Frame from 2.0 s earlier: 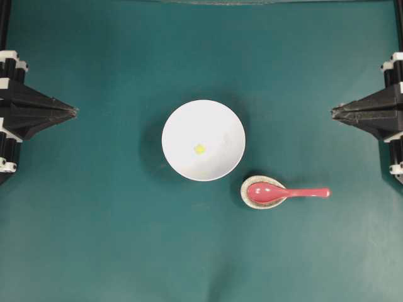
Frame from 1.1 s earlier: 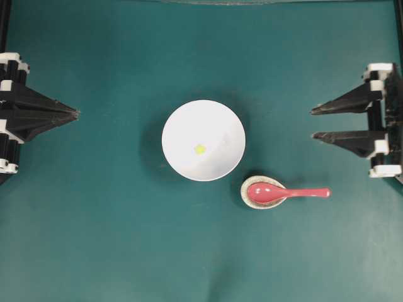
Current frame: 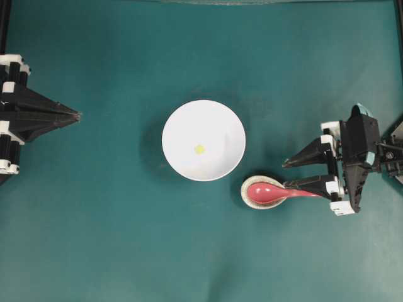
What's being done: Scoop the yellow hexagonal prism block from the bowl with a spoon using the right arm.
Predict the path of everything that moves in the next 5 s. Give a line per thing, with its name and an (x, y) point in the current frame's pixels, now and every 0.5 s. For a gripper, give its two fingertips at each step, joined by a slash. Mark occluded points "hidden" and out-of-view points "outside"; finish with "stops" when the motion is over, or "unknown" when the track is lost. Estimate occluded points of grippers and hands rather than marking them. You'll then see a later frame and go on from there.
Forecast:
right gripper: (283, 165)/(283, 184) (287, 179)/(289, 198) (290, 182)/(290, 199) (290, 182)/(290, 199) (290, 182)/(290, 199) (289, 182)/(289, 199) (288, 183)/(288, 199) stops

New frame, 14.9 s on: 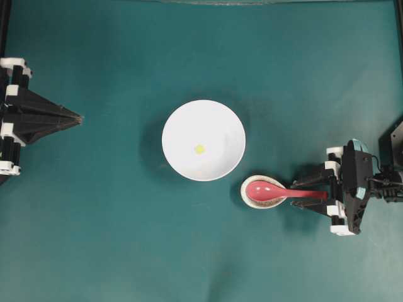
red soup spoon: (282, 193) (282, 193) (282, 193) (282, 193) (281, 195) (276, 188) (257, 160) (244, 146) (243, 134) (239, 139) (234, 142)
right gripper: (291, 186)/(292, 204) (290, 186)/(290, 203) (290, 186)/(290, 203) (289, 187)/(289, 201) (289, 189)/(289, 200) (286, 182)/(286, 192) (269, 152)/(269, 162) (255, 138)/(255, 147) (250, 127)/(250, 136) (247, 132)/(246, 141) (242, 136)/(241, 145)

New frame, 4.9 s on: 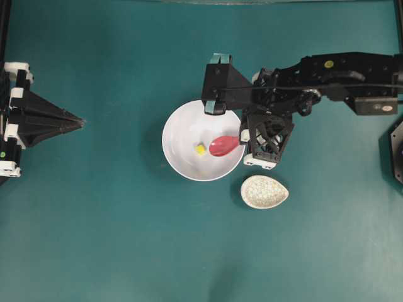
red soup spoon: (236, 142) (229, 144) (221, 145) (209, 139) (212, 136) (225, 135) (234, 134) (228, 136) (216, 135) (205, 130) (218, 128)
yellow hexagonal block: (200, 149) (196, 147) (192, 145) hidden hidden hidden (198, 140) (196, 141) (185, 145) (193, 147) (205, 145)
right gripper: (243, 135)/(242, 144) (236, 138)/(235, 146) (228, 139)/(227, 148) (215, 133)/(213, 142) (216, 130)/(215, 139) (230, 129)/(229, 138) (241, 128)/(239, 137) (235, 130)/(234, 139) (222, 130)/(220, 139) (209, 125)/(208, 134) (222, 123)/(220, 132)

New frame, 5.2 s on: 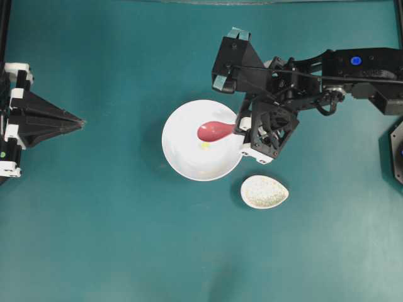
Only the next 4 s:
red soup spoon: (231, 129) (235, 135) (234, 139) (230, 142) (220, 141) (208, 136) (208, 132) (218, 118) (224, 111)
yellow hexagonal block: (205, 145) (205, 145) (205, 145) (203, 145) (192, 142) (181, 138) (179, 132) (194, 117) (201, 110)
right gripper: (236, 124)/(234, 133) (241, 130)/(239, 138) (241, 133)/(239, 142) (237, 136)/(235, 145) (226, 135)/(224, 144) (213, 131)/(211, 141) (212, 127)/(209, 136) (228, 112)/(226, 122) (236, 106)/(234, 116)

